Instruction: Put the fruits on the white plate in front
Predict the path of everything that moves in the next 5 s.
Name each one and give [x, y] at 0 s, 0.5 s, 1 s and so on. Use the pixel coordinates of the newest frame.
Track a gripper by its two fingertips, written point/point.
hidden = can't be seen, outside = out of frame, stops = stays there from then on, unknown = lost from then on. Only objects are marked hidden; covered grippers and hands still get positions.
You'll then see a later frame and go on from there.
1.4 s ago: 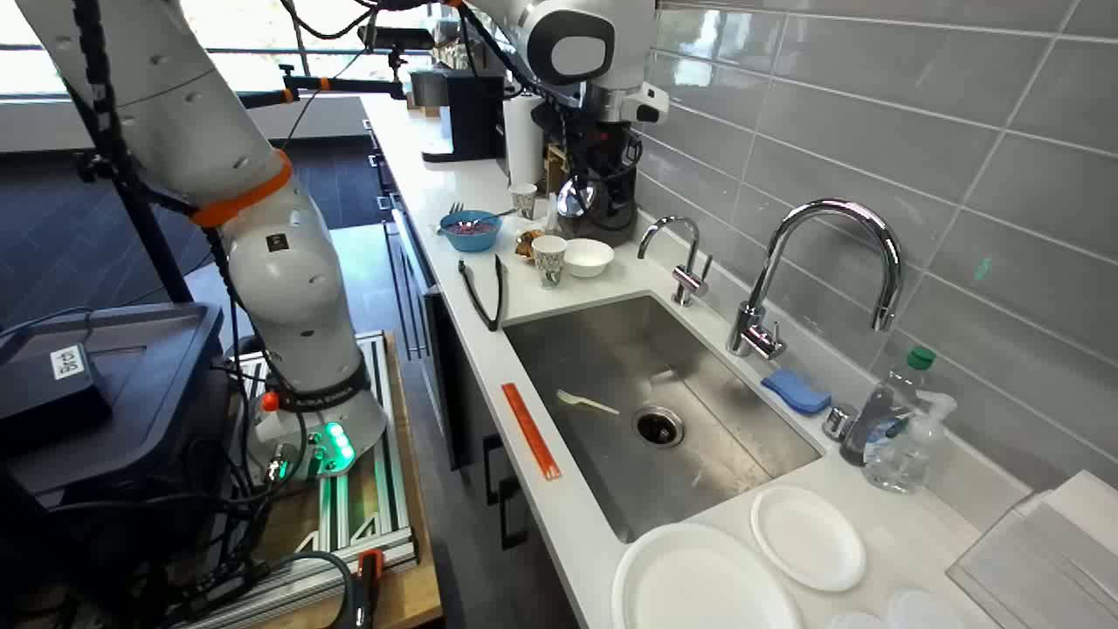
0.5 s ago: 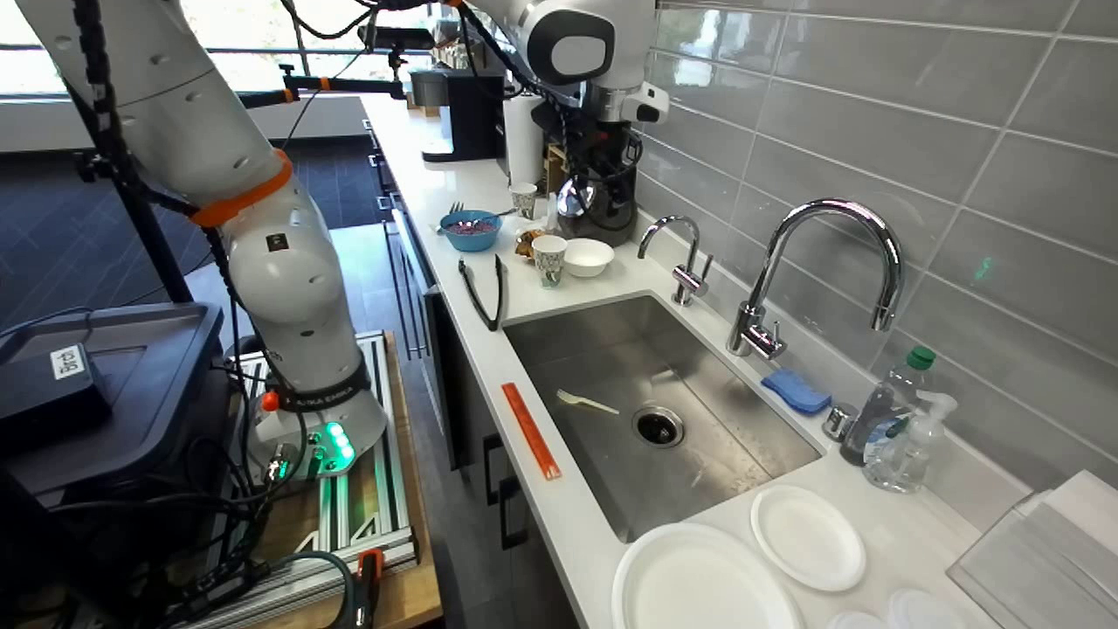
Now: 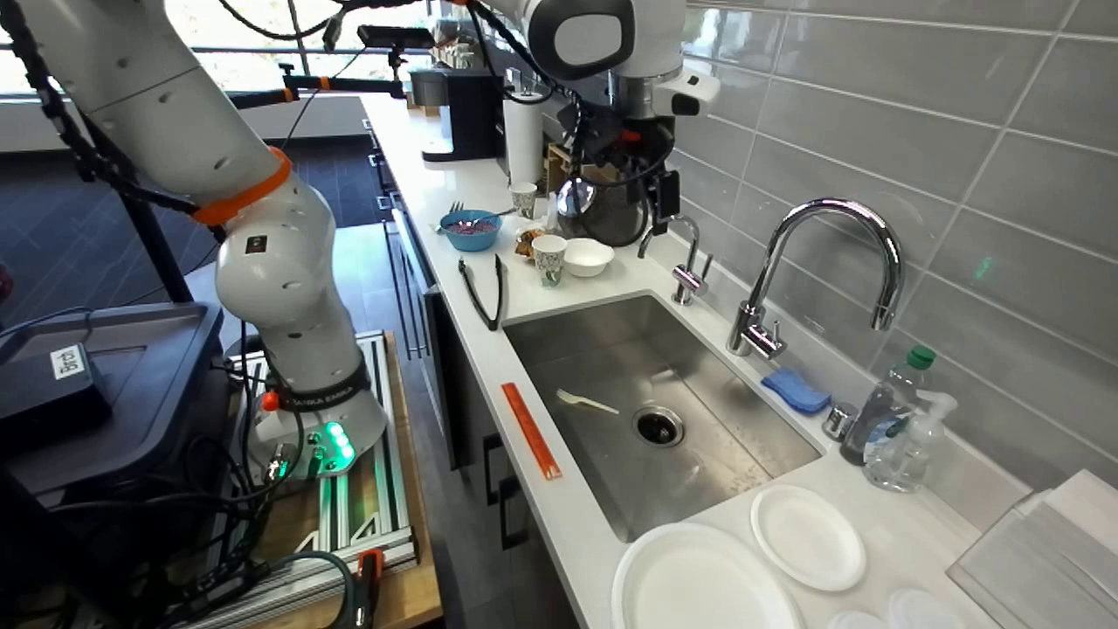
gripper: [658, 233]/[634, 204] [668, 274]/[654, 237] [683, 279]/[670, 243] [763, 366]/[748, 317] [822, 427]/[794, 366] [839, 445]/[808, 380] [883, 468]/[850, 400] [935, 522]/[887, 449] [983, 608]/[923, 518] [987, 604]/[926, 515] outside/[925, 550]

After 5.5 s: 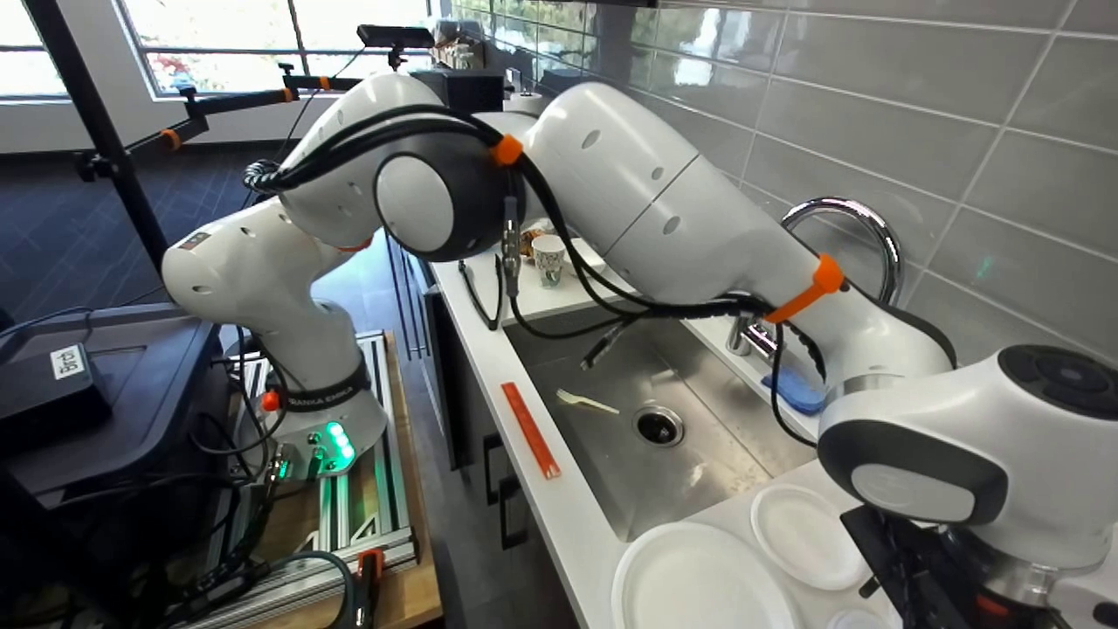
gripper: outside/[938, 613] outside outside outside outside outside outside outside outside outside outside

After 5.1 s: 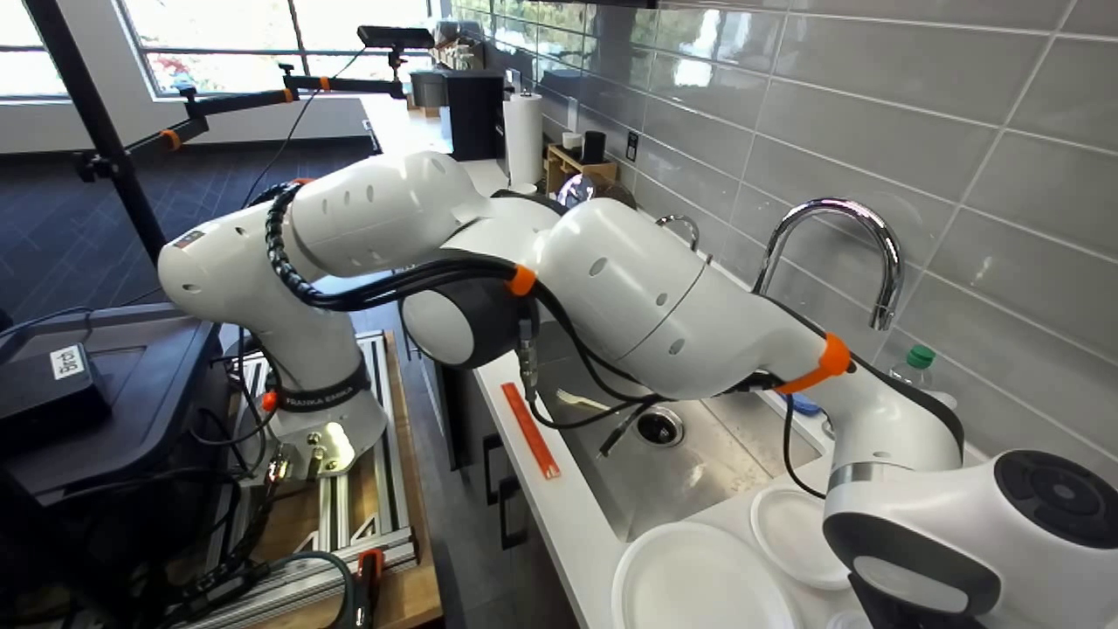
gripper: outside outside outside outside outside outside outside outside outside outside outside/[712, 627]

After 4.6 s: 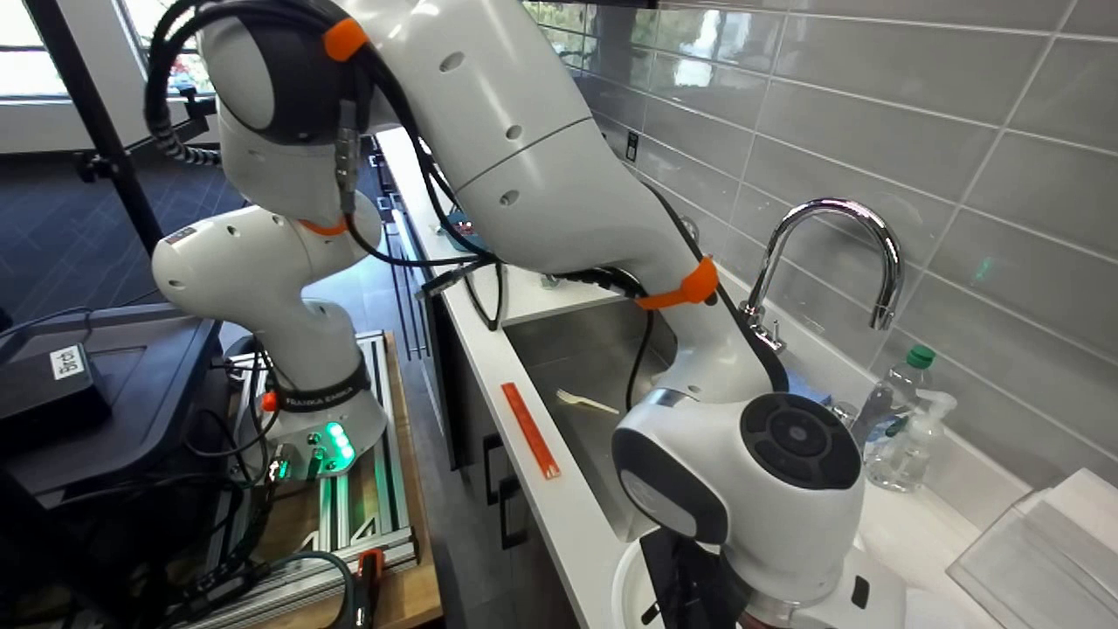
gripper: outside outside/[707, 625] outside/[704, 605] outside/[723, 579] outside/[790, 614] outside outside outside outside outside outside

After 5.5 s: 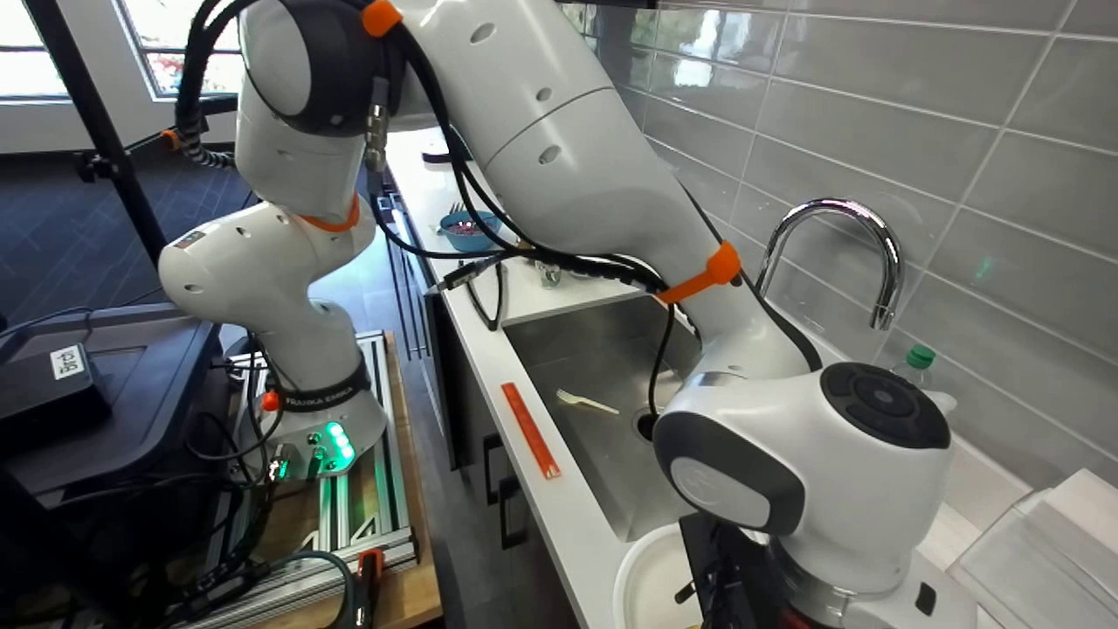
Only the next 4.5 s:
round red fruit: hidden hidden [734, 584] [724, 584] [714, 584] [705, 583] [704, 582] [702, 581] [701, 578] [701, 571]
gripper: outside outside/[740, 574] [761, 601]/[727, 542] [750, 598]/[717, 541] [727, 592]/[693, 540] [736, 594]/[694, 535] [749, 588]/[701, 527] [751, 588]/[706, 521] [750, 586]/[703, 515] [738, 594]/[692, 518]

